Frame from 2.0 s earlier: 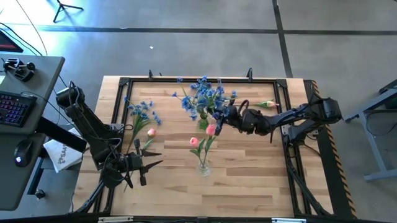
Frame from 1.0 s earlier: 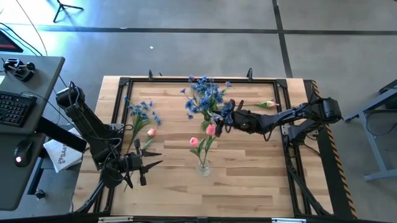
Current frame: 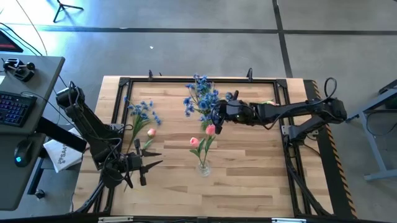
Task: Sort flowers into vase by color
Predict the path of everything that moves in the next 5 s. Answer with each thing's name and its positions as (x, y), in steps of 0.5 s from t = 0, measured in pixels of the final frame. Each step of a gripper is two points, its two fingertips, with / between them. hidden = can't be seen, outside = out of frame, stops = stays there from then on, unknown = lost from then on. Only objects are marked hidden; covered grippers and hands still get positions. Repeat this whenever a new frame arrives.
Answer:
pink tulip: (141, 153) (141, 153) (141, 153) (141, 153) (141, 153) (141, 153) (141, 153) (142, 153) (146, 157) (157, 168) (159, 181)
robot's left gripper: (162, 155)/(163, 161) (162, 155)/(163, 161) (162, 155)/(163, 161) (162, 156)/(163, 162) (162, 156)/(162, 162) (148, 145)/(149, 147) (136, 146)/(141, 151) (140, 148)/(145, 152) (145, 154)/(145, 154) (164, 168)/(164, 168) (160, 183)/(160, 183)
robot's right gripper: (206, 113)/(208, 108) (210, 113)/(210, 112) (208, 114)/(211, 109) (211, 104)/(216, 95) (229, 106)/(236, 97) (233, 145)/(239, 135) (217, 179)/(222, 169) (217, 182)/(222, 173) (219, 190)/(224, 180) (217, 188)/(222, 178) outside/(212, 209)

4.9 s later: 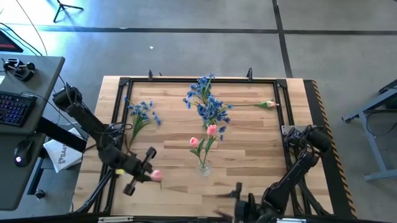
pink tulip: (156, 178) (170, 195) (191, 176) (198, 163) (195, 159) (189, 162) stops
robot's left gripper: (161, 182)/(161, 182) (174, 196)/(174, 196) (199, 175)/(199, 175) (200, 161)/(200, 161) (202, 153)/(202, 158) (190, 156)/(190, 162) (195, 150)/(194, 162) (158, 146)/(160, 156) (147, 145)/(152, 152) (150, 145)/(154, 153) (152, 147)/(156, 155)
robot's right gripper: (213, 210)/(215, 197) outside/(217, 218) outside outside outside (221, 216)/(222, 202) (215, 207)/(217, 194) (231, 193)/(236, 184) (251, 140)/(259, 134) (253, 116)/(262, 118) (254, 105)/(262, 108)

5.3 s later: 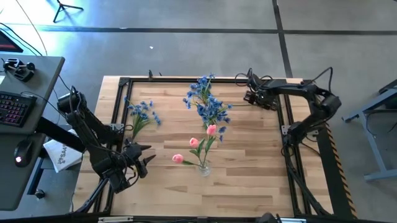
pink tulip: (258, 105) (257, 104) (257, 103) (260, 103) (262, 105) (262, 108) (261, 108) hidden hidden (231, 148) (210, 156)
robot's left gripper: (152, 147)/(156, 155) (152, 147)/(156, 155) (153, 150)/(157, 158) (154, 151)/(157, 160) stops
robot's right gripper: (254, 104)/(261, 107) (250, 103)/(255, 104) (252, 102)/(261, 103) (252, 104)/(259, 106) (256, 105)/(261, 106) (259, 106)/(267, 107) (260, 110)/(264, 111) (253, 105)/(253, 105) (237, 114)/(237, 114) (225, 153)/(225, 153) (205, 160)/(205, 160)

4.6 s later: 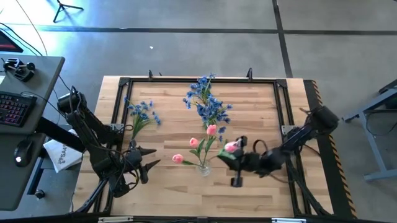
pink tulip: (226, 152) (207, 157) (201, 161) (196, 165) (195, 171) stops
blue flower bunch: (140, 121) (140, 121) (140, 121) (140, 121) (140, 121) (140, 121) (141, 122) (146, 126) (164, 134) (171, 118) (130, 139)
robot's left gripper: (157, 151)/(160, 160) (157, 151)/(160, 160) (157, 152)/(160, 160) (151, 151)/(155, 159) (140, 132)/(146, 138) (135, 132)/(142, 137) (134, 127)/(140, 131) (138, 130)/(141, 133) (159, 141)/(159, 142) (165, 130)/(166, 130) (146, 151)/(146, 151)
robot's right gripper: (219, 155)/(219, 155) (204, 161)/(204, 161) (199, 161)/(202, 154) (204, 169)/(207, 158) (211, 186)/(214, 175) (205, 201)/(207, 190) (204, 202)/(206, 191) (204, 202)/(205, 191) (204, 202)/(205, 191) (217, 206)/(219, 195) (200, 208)/(202, 195)

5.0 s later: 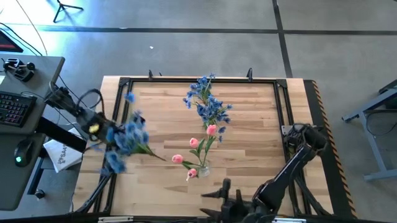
blue flower bunch: (130, 139) (149, 160) (156, 160) (175, 170) (225, 167) (265, 123) (255, 95) (240, 91) (227, 95) (219, 97) (215, 100)
robot's left gripper: (146, 151)/(146, 151) (166, 165)/(166, 166) (168, 166)/(168, 166) (170, 152)/(168, 159) (157, 144)/(156, 153) (159, 143)/(159, 152) (164, 127)/(166, 133) (172, 123)/(174, 129) (175, 109)/(178, 115) (183, 120)/(184, 126) (186, 120)/(187, 126)
robot's right gripper: (200, 208)/(202, 195) (176, 174)/(179, 160) (166, 167)/(167, 159) (170, 165)/(170, 164) (212, 164)/(212, 163) (250, 119)/(250, 118) (244, 100)/(245, 100) (236, 100)/(236, 100) (216, 104)/(216, 104) (212, 107)/(212, 107) (212, 111)/(212, 109)

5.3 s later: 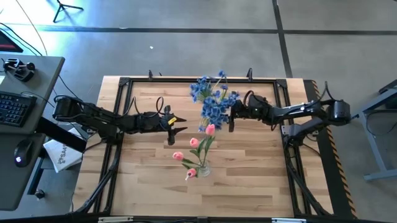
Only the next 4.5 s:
blue flower bunch: (216, 102) (217, 105) (217, 107) (218, 107) (217, 106) (216, 105) (214, 103) (216, 108) stops
robot's right gripper: (213, 114)/(214, 107) (216, 114)/(216, 111) (214, 116)/(214, 114) (224, 118)/(224, 108) (236, 116)/(240, 110) (218, 109)/(223, 103) (217, 108)/(220, 104) (235, 121)/(236, 120) (235, 122)/(239, 116) (228, 117)/(231, 112)

